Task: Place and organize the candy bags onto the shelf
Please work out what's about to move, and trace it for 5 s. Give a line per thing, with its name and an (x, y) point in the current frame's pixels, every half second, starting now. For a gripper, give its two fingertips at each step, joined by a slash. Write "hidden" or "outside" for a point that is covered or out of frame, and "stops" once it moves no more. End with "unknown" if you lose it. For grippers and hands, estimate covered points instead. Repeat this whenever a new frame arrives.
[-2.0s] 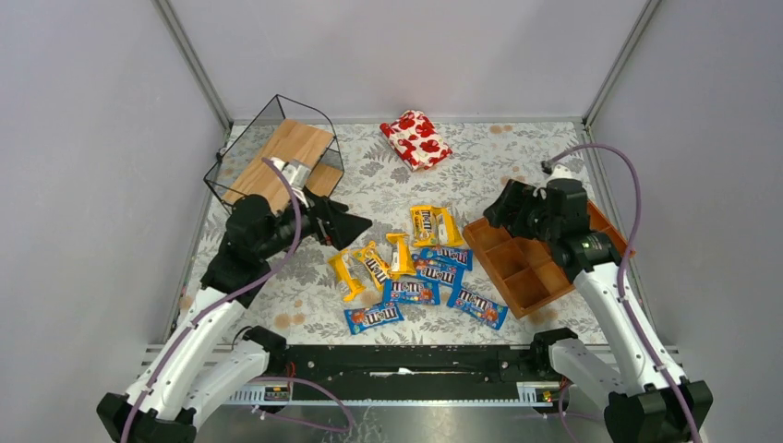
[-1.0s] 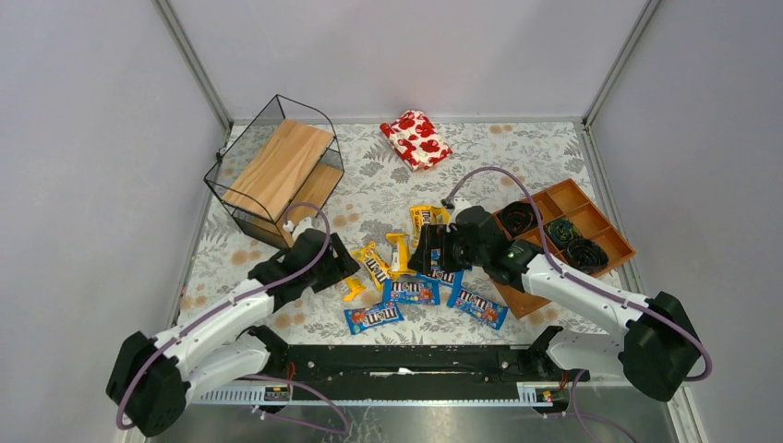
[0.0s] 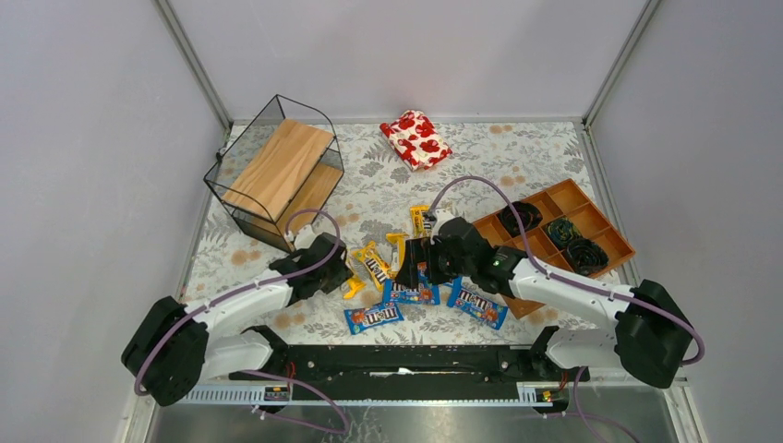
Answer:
yellow candy bag: (347, 274) (363, 260) (377, 262) (378, 262) (388, 265) (390, 224) (314, 140) (299, 147) (311, 138) stops
robot's left gripper: (342, 278)/(350, 272) (358, 264)/(362, 258) (379, 265)/(380, 259) (379, 264)/(380, 258) (377, 265)/(382, 245) (321, 179)/(345, 174) (248, 158)/(287, 162) (236, 171)/(277, 171) stops
robot's right gripper: (396, 280)/(423, 273) (369, 288)/(396, 278) (375, 265)/(394, 263) (379, 263)/(390, 262) (387, 265)/(390, 265) (392, 223)/(395, 223) (324, 137)/(326, 138) (316, 148)/(317, 149) (326, 137)/(332, 145) (323, 147)/(329, 155) (320, 139)/(322, 142)

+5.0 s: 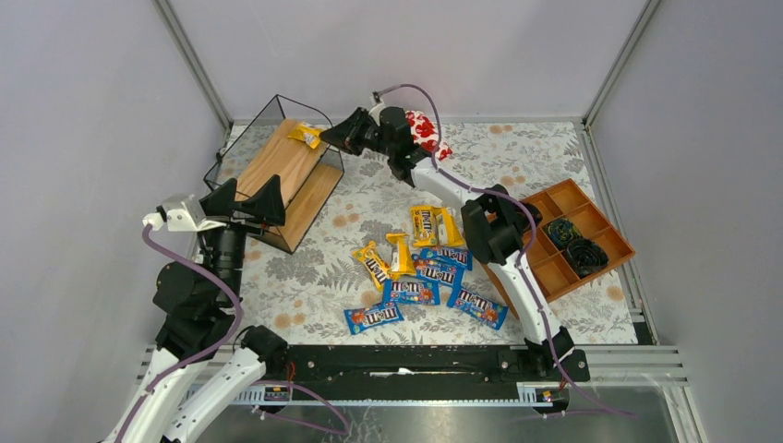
yellow candy bag: (400, 255) (400, 255) (400, 255) (400, 255) (400, 255) (400, 255) (400, 255) (400, 255) (401, 255) (398, 252) (394, 224)
robot's left gripper: (238, 177)/(278, 173) (238, 177)/(278, 173) (239, 176)/(279, 173) (242, 177)/(281, 174) (307, 176)/(341, 180) (377, 246)/(396, 247) (382, 243)/(398, 241) (386, 232)/(400, 229) (387, 237)/(396, 235) (392, 230)/(392, 230) (384, 203)/(384, 203)
robot's right gripper: (319, 137)/(321, 139) (320, 140)/(321, 141) (322, 137)/(326, 142) (365, 198)/(384, 203) (433, 280)/(460, 282) (425, 284)/(452, 287) (409, 283)/(430, 284) (407, 286)/(427, 286) (408, 286)/(428, 286) (408, 276)/(428, 280) (394, 249)/(405, 254)

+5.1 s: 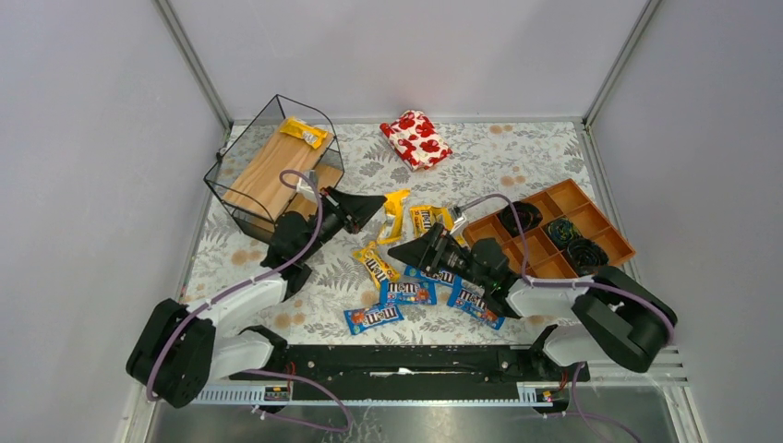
yellow candy bag: (393, 215) (385, 198) (383, 197) (384, 198) (384, 198) (388, 203) (393, 215) (391, 232) (387, 245) (383, 235) (378, 226)
robot's left gripper: (385, 196)/(385, 196) (373, 179)/(373, 179) (368, 176)/(368, 176) (365, 174)/(365, 174) (366, 172)/(366, 172) (367, 180)/(365, 179) (354, 201)/(363, 194) (374, 233)/(377, 239) (381, 244)/(382, 245) (375, 236)/(376, 235) (371, 226)/(371, 225)
robot's right gripper: (388, 250)/(397, 255) (376, 229)/(381, 228) (370, 212)/(373, 209) (386, 211)/(385, 209) (389, 217)/(388, 216) (394, 216)/(394, 216) (407, 215)/(409, 214) (403, 252)/(403, 251) (400, 251)/(400, 250) (402, 239)/(403, 245) (392, 229)/(391, 234)

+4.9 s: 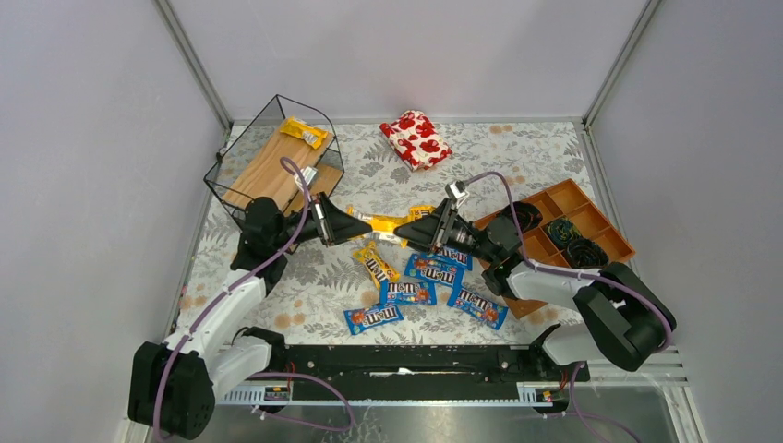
yellow candy bag: (379, 226) (372, 220) (356, 205) (309, 168) (282, 153) (284, 150) stops
robot's left gripper: (371, 227)/(372, 226) (366, 224)/(367, 222) (329, 194)/(351, 189) (233, 177)/(272, 170) (250, 191)/(289, 188) (247, 192)/(286, 190) (246, 192)/(286, 189) (243, 192)/(284, 189) (247, 192)/(287, 190) (322, 235)/(352, 237) (370, 289)/(389, 285)
robot's right gripper: (394, 229)/(393, 235) (385, 228)/(385, 230) (372, 213)/(372, 214) (318, 174)/(319, 177) (289, 161)/(291, 163) (291, 156)/(293, 159) (293, 155)/(296, 159) (293, 152)/(305, 166) (319, 198)/(342, 208) (401, 265)/(430, 256) (415, 269)/(445, 260)

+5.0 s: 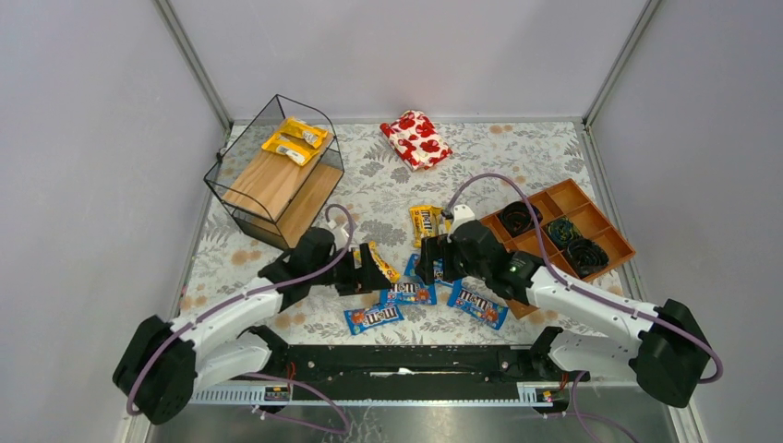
blue candy bag: (407, 292) (407, 292) (409, 292) (411, 292) (400, 264) (381, 216) hidden hidden (333, 171) (331, 174) (326, 174)
robot's left gripper: (373, 289)/(391, 285) (375, 297)/(392, 292) (388, 294)/(395, 293) (392, 291)/(396, 290) (399, 272)/(399, 272) (383, 211)/(383, 211) (364, 197)/(364, 197) (339, 170)/(339, 170) (336, 169)/(336, 169) (340, 177)/(340, 177) (339, 181)/(339, 181)
robot's right gripper: (416, 270)/(446, 261) (421, 272)/(451, 263) (423, 276)/(452, 268) (424, 275)/(453, 268) (432, 260)/(464, 255) (433, 183)/(465, 187) (449, 190)/(480, 194) stops

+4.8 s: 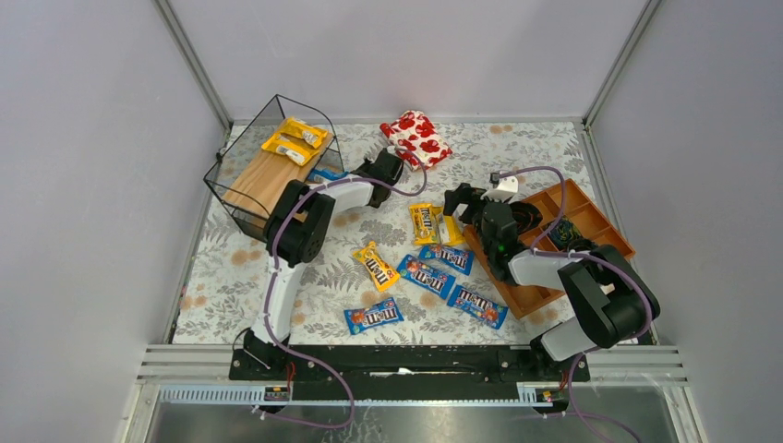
blue candy bag: (373, 317) (373, 317) (373, 317) (373, 317) (373, 317) (373, 317) (373, 317) (378, 314) (382, 311) (385, 308) (388, 302)
robot's left gripper: (339, 182)/(339, 182) (336, 179)/(336, 179) (331, 174)/(332, 175) (334, 176)/(343, 186) (358, 161)/(391, 173) (370, 285)/(397, 295) (337, 322)/(360, 315) (354, 327)/(368, 319) (364, 319)/(373, 311) (366, 317)/(369, 315) (378, 283)/(378, 283)

